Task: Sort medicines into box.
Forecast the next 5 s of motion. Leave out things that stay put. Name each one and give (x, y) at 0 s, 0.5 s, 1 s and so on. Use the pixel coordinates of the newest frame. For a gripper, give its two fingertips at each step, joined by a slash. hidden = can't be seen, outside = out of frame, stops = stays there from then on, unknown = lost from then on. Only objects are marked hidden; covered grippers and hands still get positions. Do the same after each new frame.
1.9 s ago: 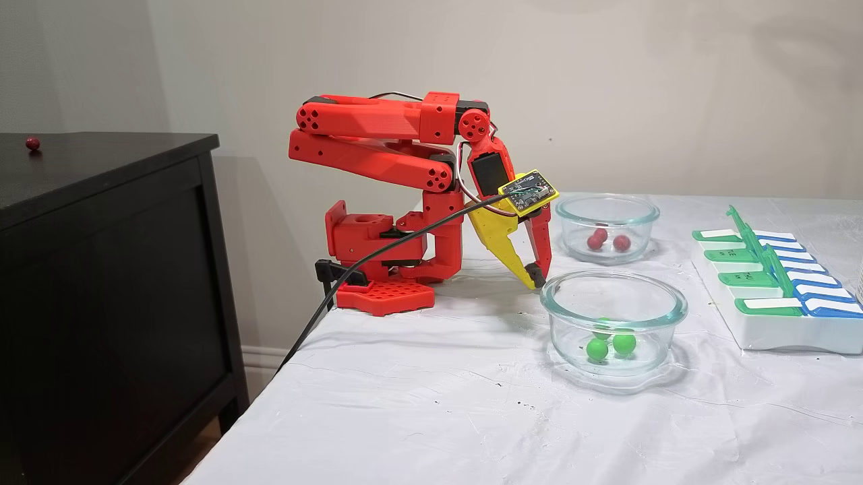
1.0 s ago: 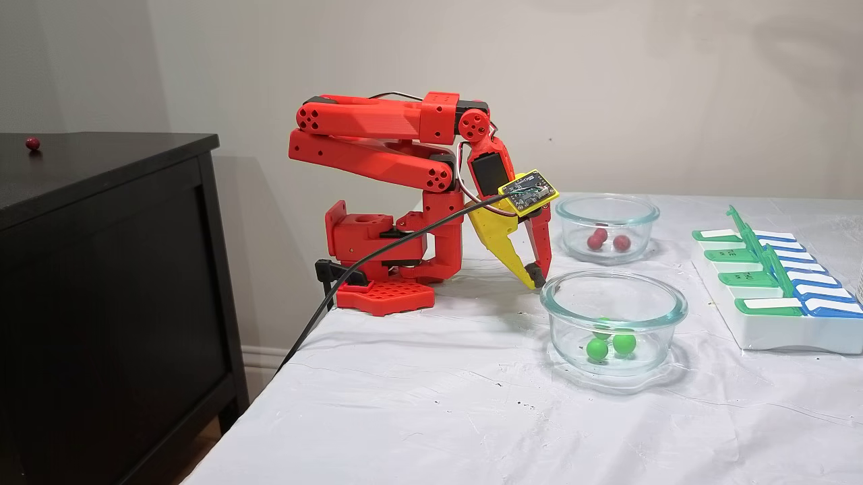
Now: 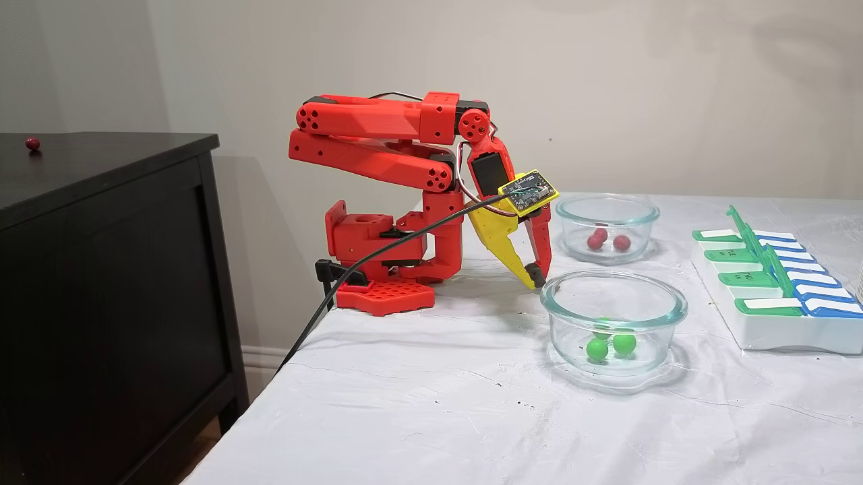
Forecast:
robot gripper: (534, 288)/(542, 286) (534, 288)/(542, 286) (534, 288)/(542, 286) (544, 263)/(552, 260) (560, 221)/(568, 218) (576, 179)/(584, 176) (588, 166)/(596, 164) (589, 187)/(602, 185) (587, 212)/(606, 212) (585, 225)/(613, 222) (583, 235)/(621, 229)

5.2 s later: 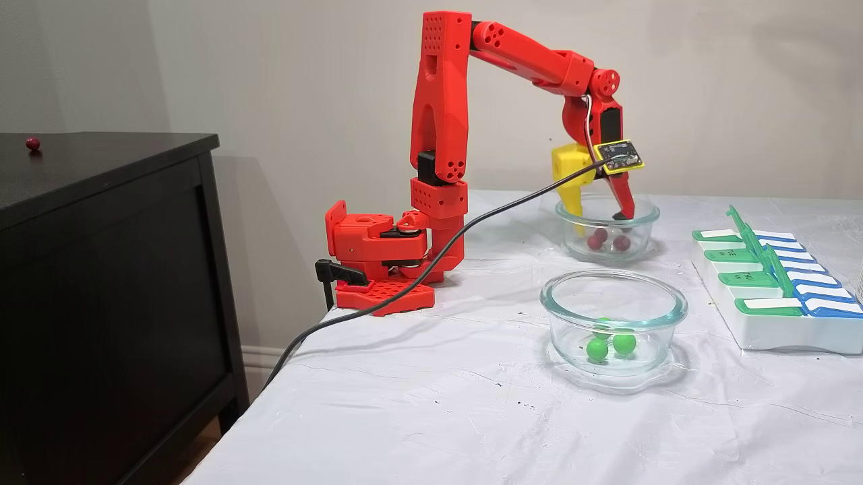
red ball: (600, 236) (598, 235) (596, 235) (597, 223) (621, 181) (689, 210) (712, 225) (724, 232) hidden hidden hidden
robot gripper: (583, 238)/(624, 232) (583, 240)/(616, 235) (584, 242)/(608, 238) (586, 232)/(604, 229) (612, 190)/(631, 188) (680, 219)/(701, 216) (704, 236)/(724, 232) (716, 243)/(736, 238) (700, 245)/(735, 238) (661, 171)/(670, 167) (595, 193)/(605, 189)

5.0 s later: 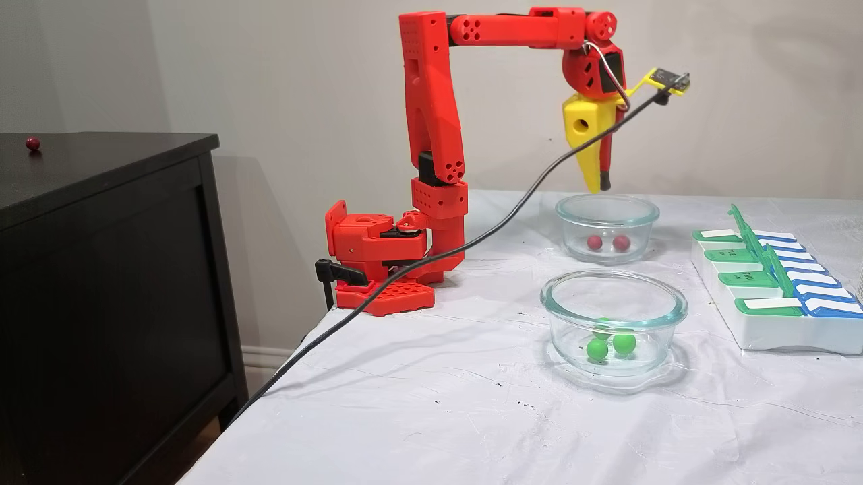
red ball: (595, 243) (595, 243) (595, 243) (595, 243) (595, 243) (595, 243) (607, 220) (620, 198) (647, 198) (696, 230) (731, 247)
robot gripper: (595, 193)/(605, 189) (601, 212)/(612, 206) (590, 227)/(601, 219) (586, 238)/(597, 230) (587, 246)/(599, 238) (591, 251)/(601, 243) (602, 228)/(614, 221) (613, 206)/(627, 200) (639, 206)/(656, 201) (685, 238)/(709, 234) (721, 253)/(746, 248)

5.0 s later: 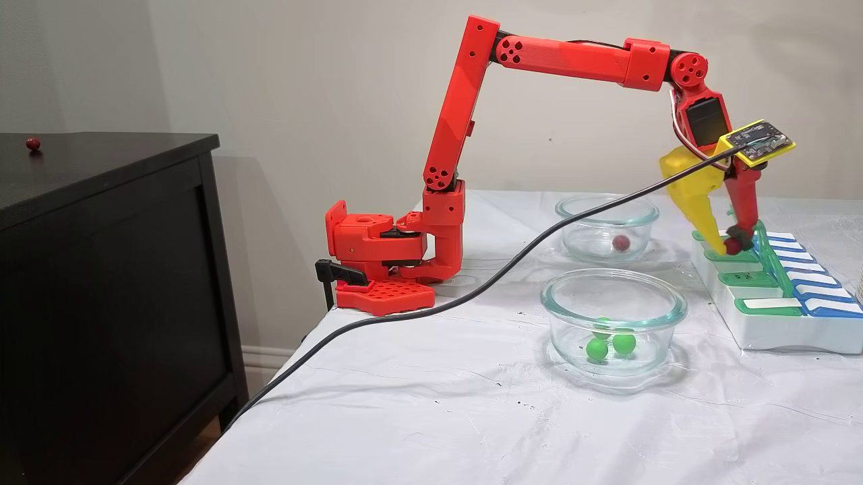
red ball: (731, 247) (736, 267) hidden hidden hidden hidden hidden hidden hidden hidden hidden
robot gripper: (721, 253)/(746, 248) (724, 268)/(754, 261) (685, 249)/(709, 243) (646, 231)/(664, 225) (615, 218)/(628, 213) (614, 231)/(626, 225) (612, 244)/(625, 237) (613, 251)/(626, 244) (618, 252)/(630, 245) (625, 251)/(636, 245) (630, 251)/(638, 245)

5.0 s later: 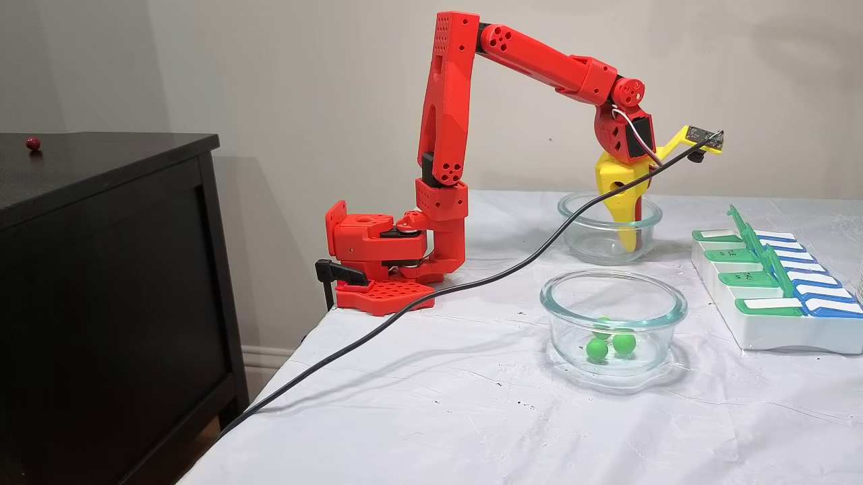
red ball: (632, 243) (631, 207) (675, 179) (713, 214) (741, 259) hidden hidden hidden hidden hidden hidden
robot gripper: (630, 251)/(638, 245) (624, 215)/(638, 209) (666, 189)/(685, 181) (701, 224)/(726, 214) (729, 270)/(756, 260) (725, 276)/(749, 268) (696, 262)/(715, 257) (667, 248)/(682, 247) (617, 267)/(648, 264) (574, 287)/(618, 282) (571, 305)/(612, 302)

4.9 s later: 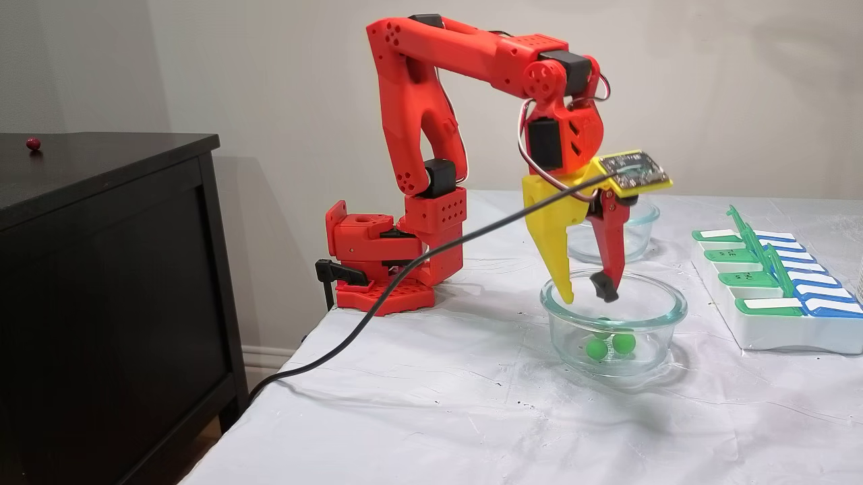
green ball: (603, 329) (603, 329) (603, 329) (603, 329) (603, 329) (602, 329) (603, 324) (635, 278) (696, 206) (706, 209) (703, 213)
robot gripper: (569, 303)/(610, 300) (578, 313)/(620, 310) (584, 320)/(627, 317) (592, 326)/(633, 322) (591, 331)/(626, 327) (590, 335)/(620, 331) (590, 332)/(616, 328) (623, 288)/(649, 282) (686, 221)/(711, 209) (699, 222)/(722, 209) (696, 225)/(717, 213)

